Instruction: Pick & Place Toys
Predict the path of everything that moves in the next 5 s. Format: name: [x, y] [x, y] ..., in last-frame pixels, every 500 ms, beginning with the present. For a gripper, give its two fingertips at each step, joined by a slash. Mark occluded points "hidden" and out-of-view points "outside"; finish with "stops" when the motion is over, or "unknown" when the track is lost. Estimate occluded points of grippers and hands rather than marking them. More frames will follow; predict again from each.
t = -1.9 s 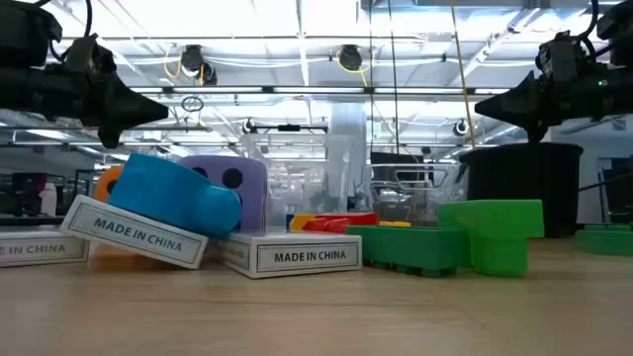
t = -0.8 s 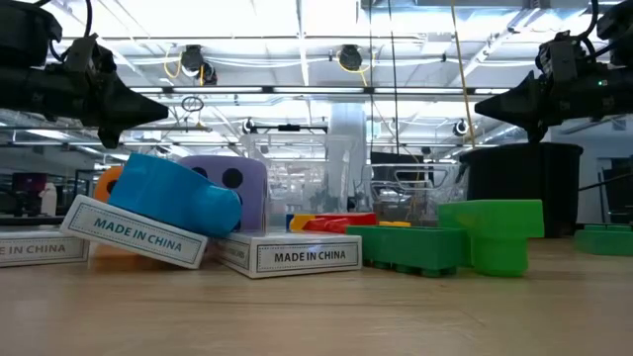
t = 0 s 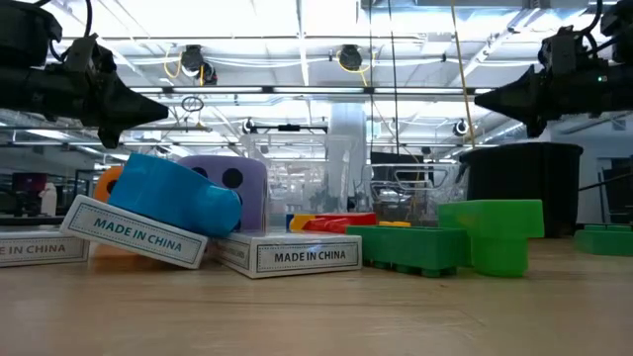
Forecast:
robot's left gripper: [171, 115]/[170, 112] [171, 115]/[170, 111] [171, 114]/[170, 111] [173, 103]/[172, 99] [165, 44]/[163, 39] [143, 4]/outside outside outside outside outside [173, 38]/[190, 15]
robot's right gripper: [474, 119]/[474, 120] [464, 68]/[464, 68] [380, 53]/[380, 53] [365, 59]/[365, 59] [369, 41]/[370, 41] outside outside outside outside outside outside

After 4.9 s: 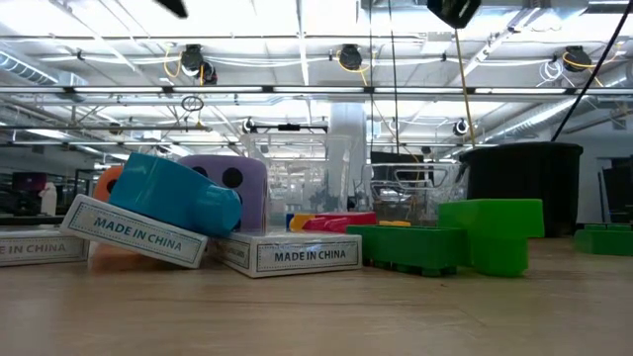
robot's left gripper: [184, 22]/outside [170, 58]/[189, 43] [148, 72]/[173, 64] [134, 73]/[162, 68] [89, 106]/[119, 108] [91, 125]/[113, 126] [103, 127]/[116, 128] [87, 127]/[141, 132] [104, 131]/[165, 132] [113, 145]/[179, 149] [106, 156]/[176, 164]

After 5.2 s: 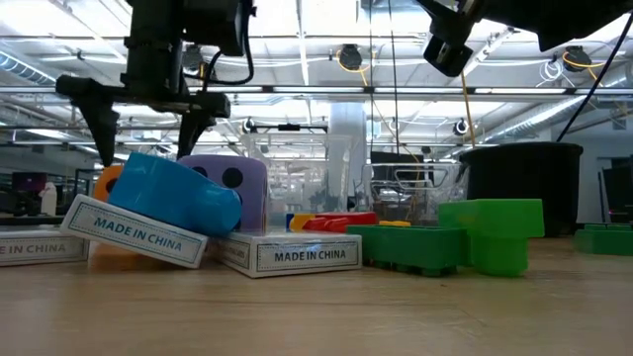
orange foam die: [133, 205] [139, 200] [140, 199] [121, 197] [125, 198] [126, 197] [121, 195] [119, 200] [110, 207] stops
robot's left gripper: [93, 164]/[164, 175] [112, 177]/[181, 182] [115, 171]/[180, 175] [106, 166]/[169, 173] [111, 172]/[170, 179] [114, 177]/[169, 183] [103, 163]/[150, 173] [105, 160]/[151, 170] [99, 156]/[145, 170] [92, 158]/[128, 173] [97, 165]/[129, 178]
robot's right gripper: outside outside outside outside outside outside outside/[409, 0] outside/[404, 7] stops

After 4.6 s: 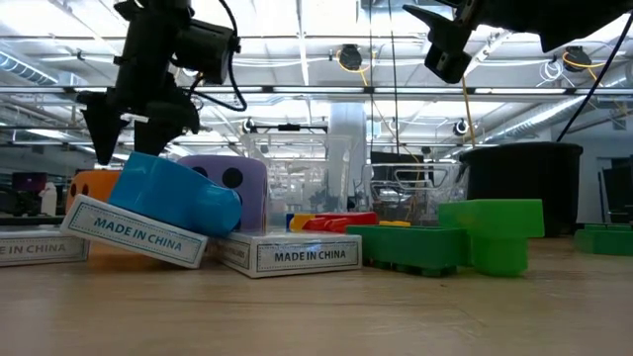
orange foam die: [109, 209] [110, 206] [112, 204] [112, 204] [112, 204] [106, 201] [101, 198] [91, 194] [81, 183] [76, 169] [99, 176]
robot's left gripper: [91, 162]/[127, 176] [99, 166]/[132, 178] [95, 182]/[130, 192] [100, 183]/[124, 191] [96, 182]/[120, 189] [90, 170]/[115, 174] [94, 168]/[107, 170] [83, 161]/[88, 162] [74, 144]/[74, 144] [65, 123]/[66, 123] [109, 103]/[109, 103]

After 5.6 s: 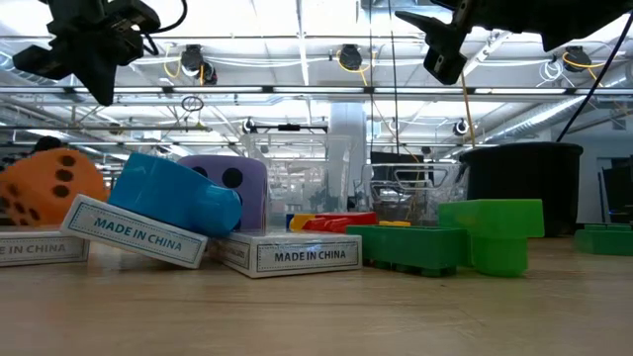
orange foam die: [51, 196] [3, 193] [11, 201] stops
robot's left gripper: [110, 106]/[110, 106] [71, 115]/[80, 112] [47, 118]/[63, 98] [37, 120]/[24, 101] [34, 120]/[17, 98] [30, 121]/[12, 103] [28, 134]/[11, 124] [44, 142]/[23, 137] [46, 143]/[24, 137] [47, 145]/[26, 142] [58, 144]/[54, 145]
robot's right gripper: outside/[397, 13] outside/[397, 13] outside/[387, 29] [381, 21]/[380, 57] [379, 32]/[379, 66] [381, 42]/[382, 75] [382, 49]/[383, 80] stops

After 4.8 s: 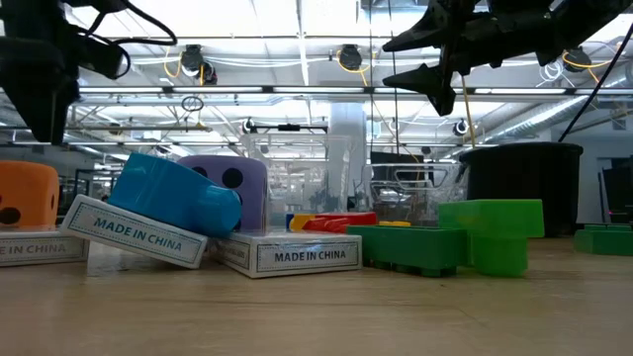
orange foam die: [12, 202] [12, 202] [12, 202] [12, 202] [12, 202] [21, 199] [36, 195] [25, 201] [30, 204] stops
robot's left gripper: [54, 144]/[43, 144] [78, 142]/[81, 135] [128, 143]/[126, 115] [64, 157]/[44, 139] [52, 155]/[41, 145] [52, 182]/[51, 177] [74, 176]/[78, 165] [184, 122]/[191, 80] [82, 135]/[89, 118] [22, 143]/[49, 149] [33, 165]/[68, 163]

